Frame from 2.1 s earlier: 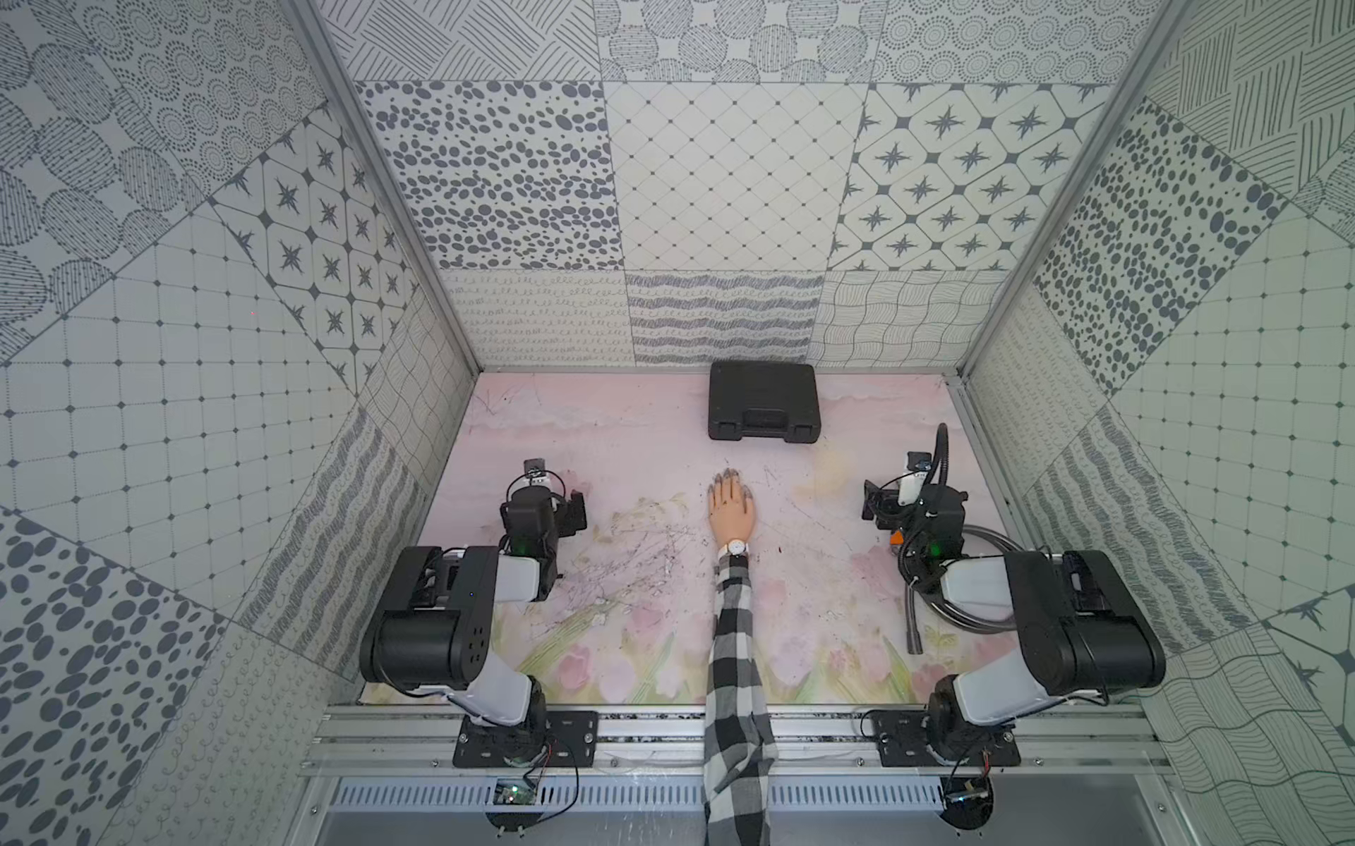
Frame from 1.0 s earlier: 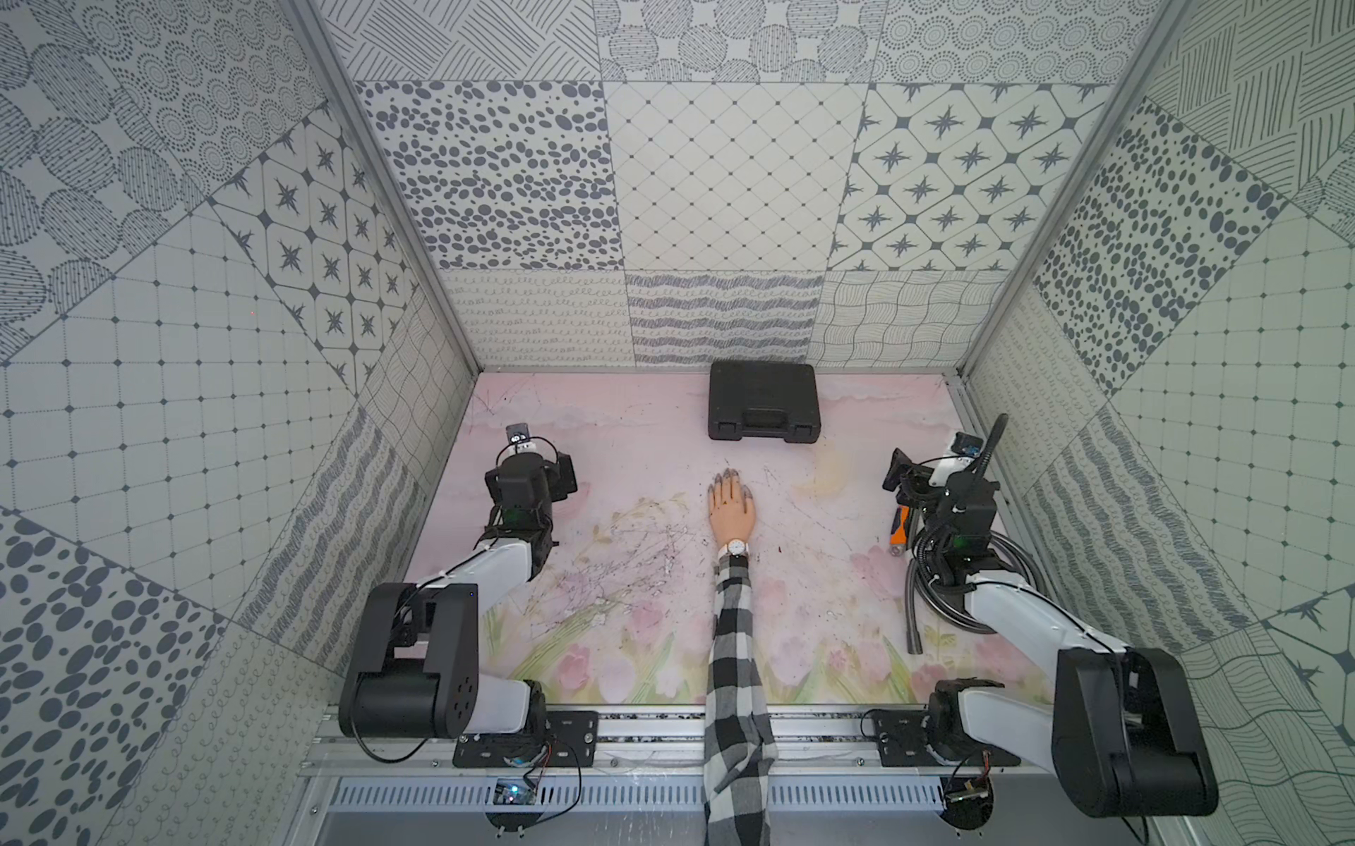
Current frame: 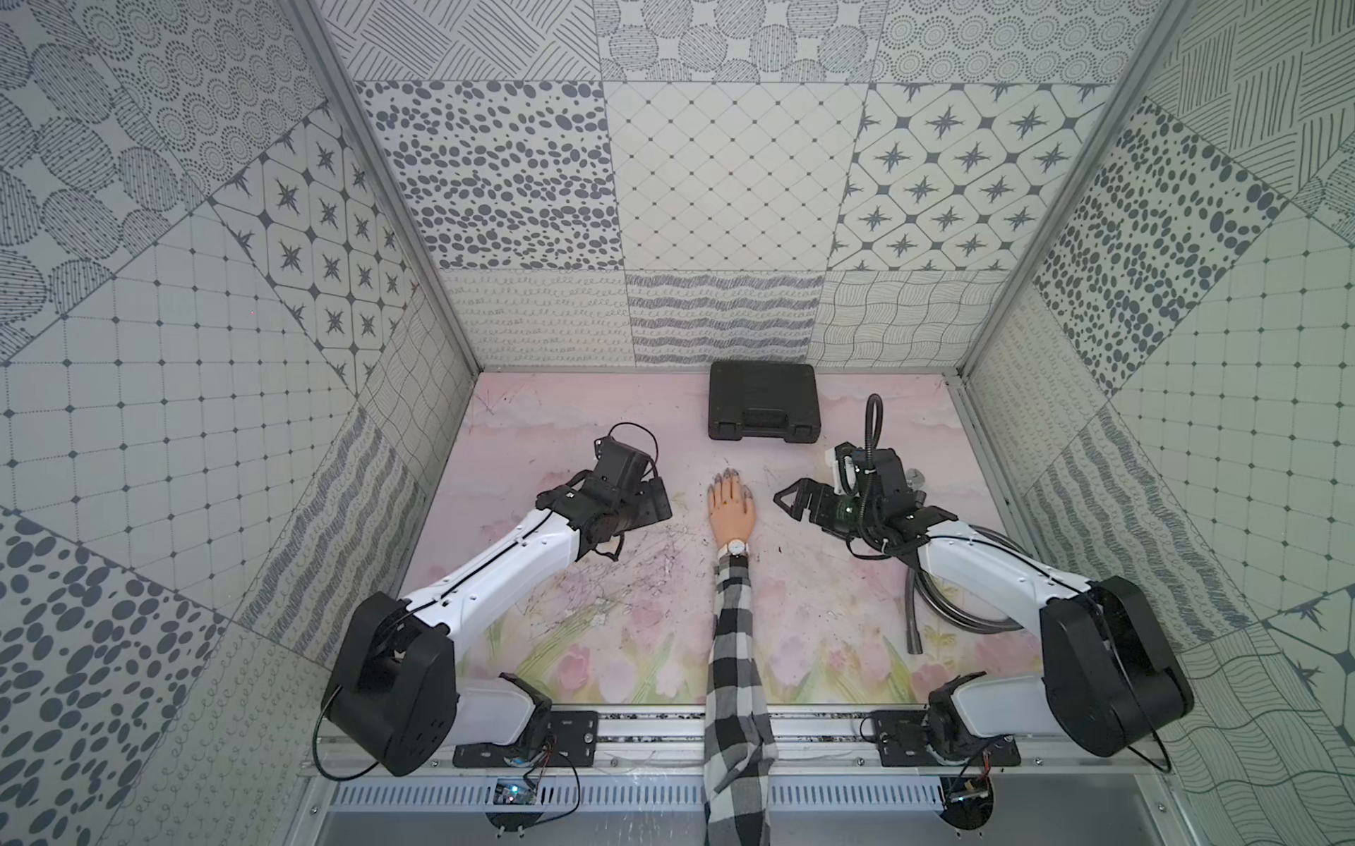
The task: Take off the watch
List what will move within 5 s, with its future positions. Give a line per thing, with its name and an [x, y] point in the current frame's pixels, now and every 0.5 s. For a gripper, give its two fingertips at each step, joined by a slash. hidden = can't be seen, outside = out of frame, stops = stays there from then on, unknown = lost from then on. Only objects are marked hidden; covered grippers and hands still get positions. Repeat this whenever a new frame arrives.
white wristwatch: [735, 548] [735, 548] [735, 548] [735, 548] [733, 548] [735, 547] [751, 546] [765, 548] [762, 548] [742, 548] [725, 550]
robot's left gripper: [613, 511]/[660, 496] [674, 554]/[725, 547] [662, 528]/[709, 514] [660, 527]/[704, 514] [668, 523]/[710, 510] [669, 518]/[712, 505] [644, 508]/[687, 490] [630, 537]/[673, 517] [625, 541]/[666, 518] [614, 546]/[654, 520] [601, 546]/[643, 519]
robot's right gripper: [776, 498]/[809, 514] [765, 496]/[790, 522] [747, 502]/[769, 526] [732, 501]/[753, 523] [725, 501]/[740, 518] [731, 508]/[738, 517] [761, 502]/[770, 508] [775, 499]/[786, 499] [755, 498]/[766, 495] [723, 506]/[736, 501] [689, 532]/[722, 520]

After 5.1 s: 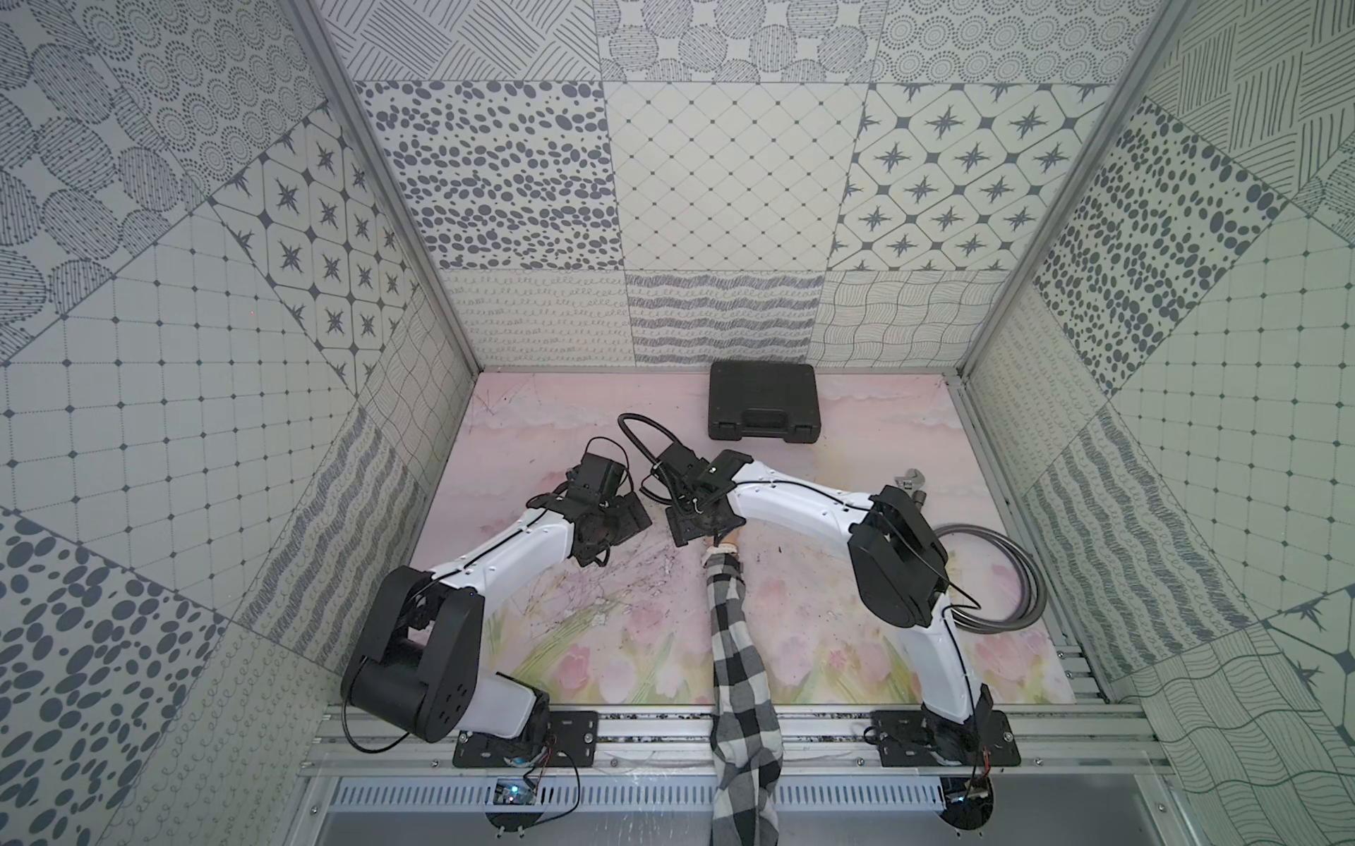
robot's left gripper: [599, 545]/[641, 518] [603, 530]/[646, 505] [634, 537]/[674, 512] [656, 559]/[692, 537] [670, 537]/[705, 515] [670, 535]/[705, 515] [670, 534]/[705, 514] [652, 532]/[690, 510] [642, 568]/[681, 546] [649, 570]/[687, 548] [655, 565]/[693, 544]
robot's right gripper: [683, 532]/[722, 519] [698, 495]/[744, 493] [747, 510]/[785, 518] [723, 537]/[753, 542] [723, 539]/[750, 543] [722, 541]/[749, 545] [711, 542]/[741, 545] stops

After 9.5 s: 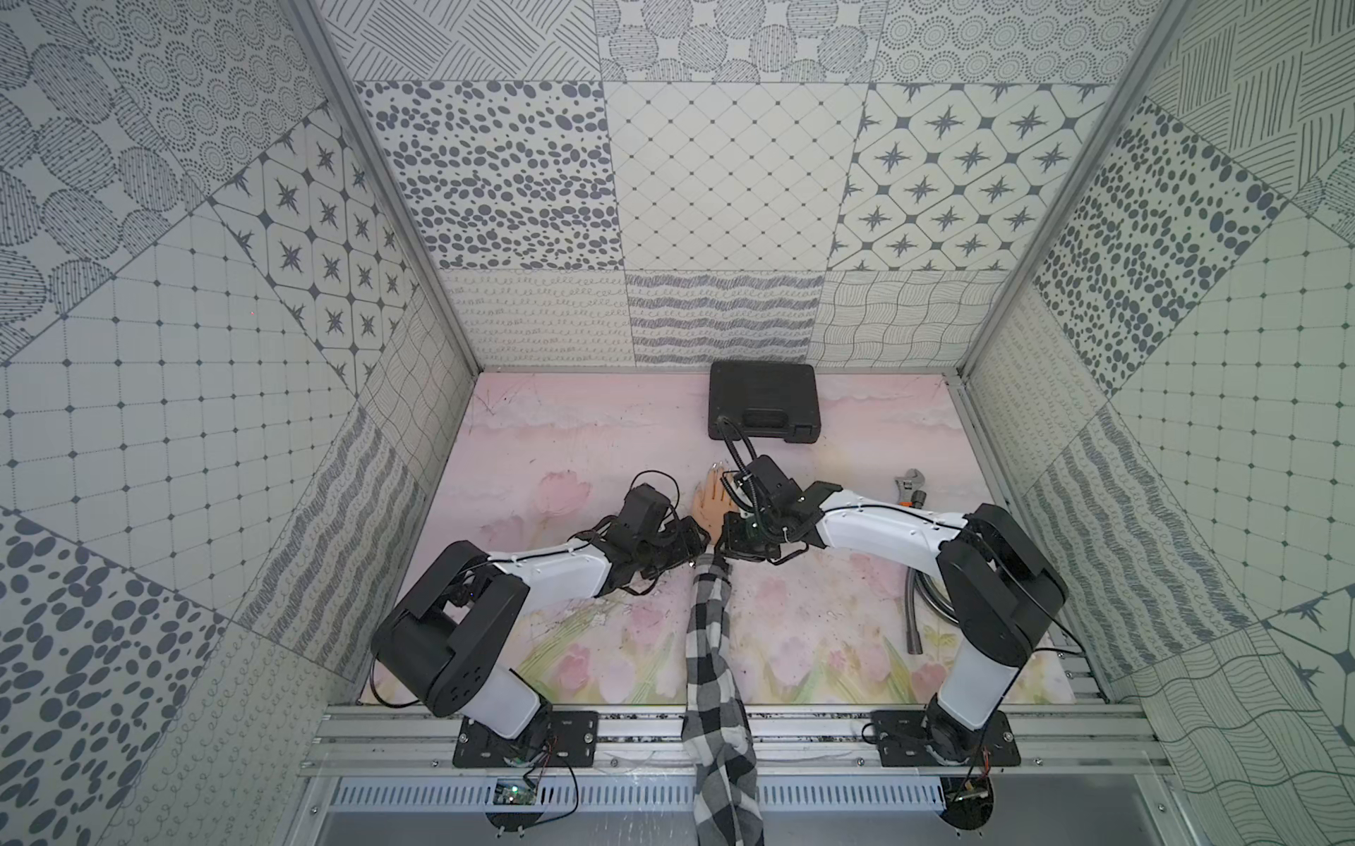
robot's left gripper: [675, 557]/[707, 540] [661, 568]/[696, 551] [661, 569]/[696, 552] [662, 568]/[696, 551] [662, 568]/[697, 551] [662, 570]/[696, 553] [660, 569]/[695, 553] [648, 577]/[685, 560] stops

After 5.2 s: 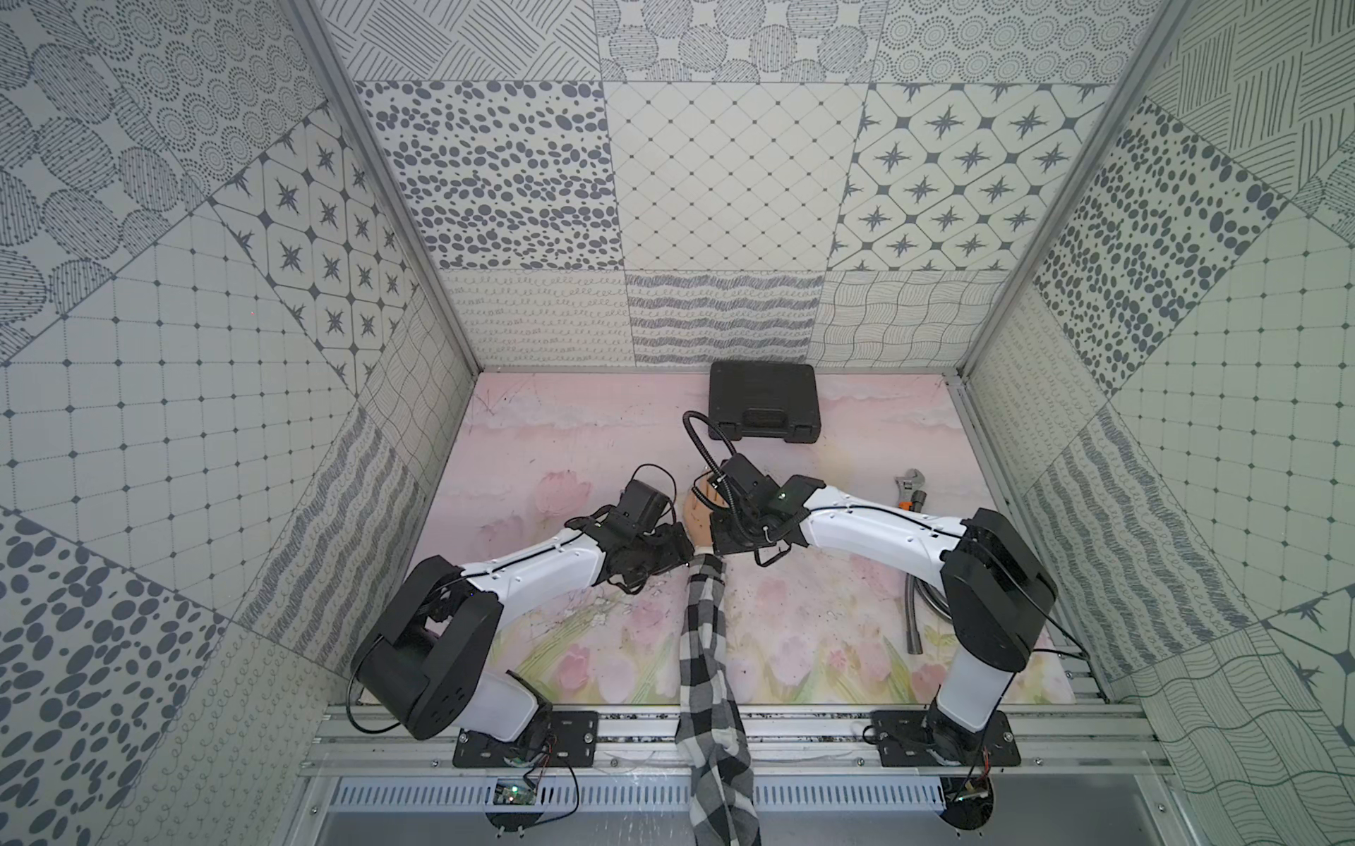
robot's left gripper: [654, 568]/[692, 549] [664, 563]/[701, 545] [672, 556]/[708, 537] [679, 560]/[714, 541] [688, 561]/[713, 548] [696, 560]/[720, 548] [696, 557]/[722, 544] [674, 560]/[710, 545] [670, 559]/[707, 544] [679, 562]/[715, 547] [686, 565]/[720, 551]
robot's right gripper: [721, 538]/[722, 538] [720, 533]/[721, 533] [719, 534]/[720, 533] [720, 534]/[722, 534] [732, 536]/[733, 536] [748, 555]/[750, 556] [746, 560]/[748, 560] [733, 534]/[734, 534] stops

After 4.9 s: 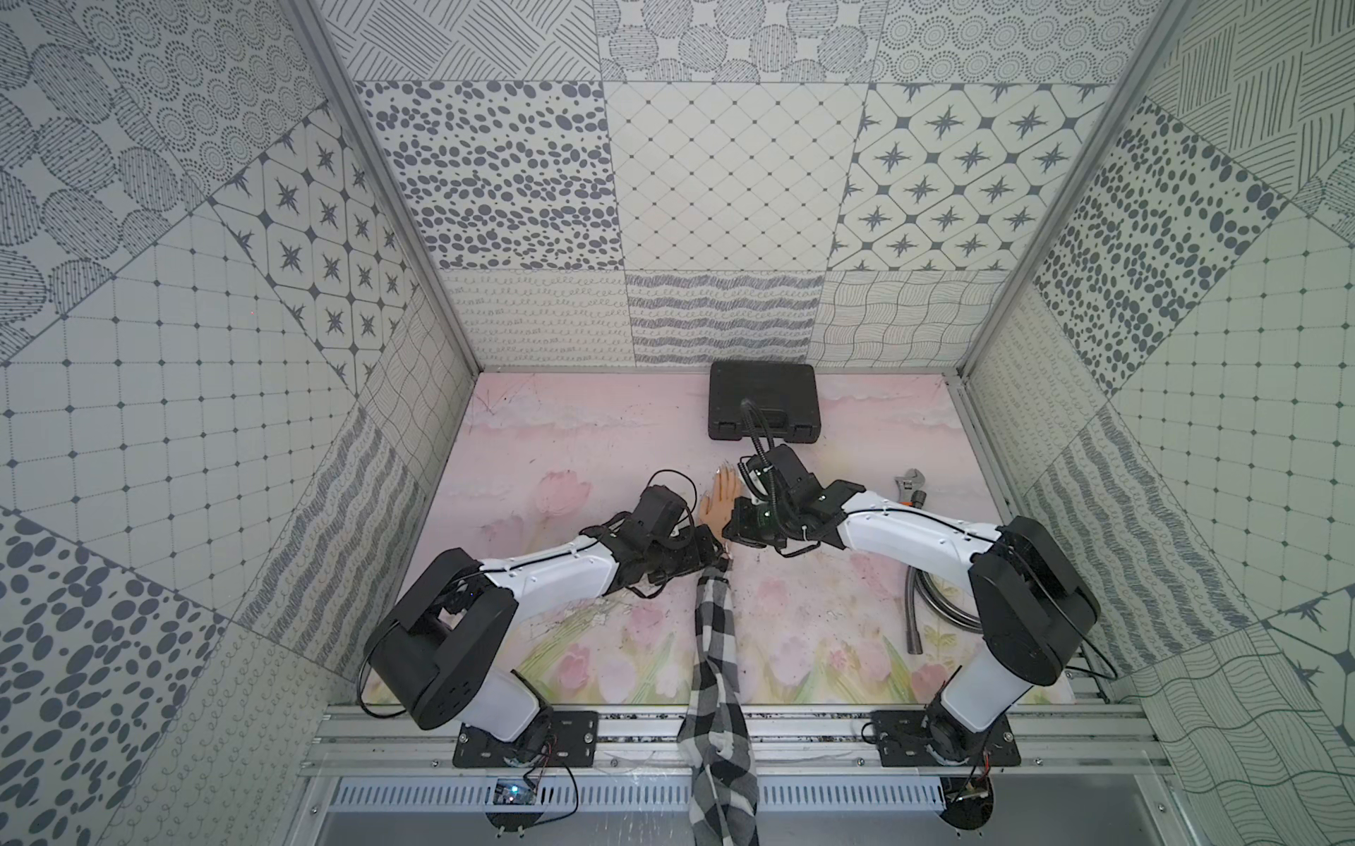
robot's left gripper: [686, 563]/[722, 549] [691, 565]/[721, 553] [698, 563]/[724, 552] [701, 556]/[727, 545] [681, 557]/[719, 542] [666, 549]/[711, 538] [686, 544]/[715, 548] [699, 544]/[724, 552] [705, 543]/[726, 551] [703, 529]/[731, 545] [698, 521]/[720, 544]
robot's right gripper: [723, 533]/[724, 533] [728, 535]/[730, 535] [750, 549]/[751, 550] [747, 559]/[749, 559] [741, 531]/[742, 531] [728, 527]/[729, 527] stops

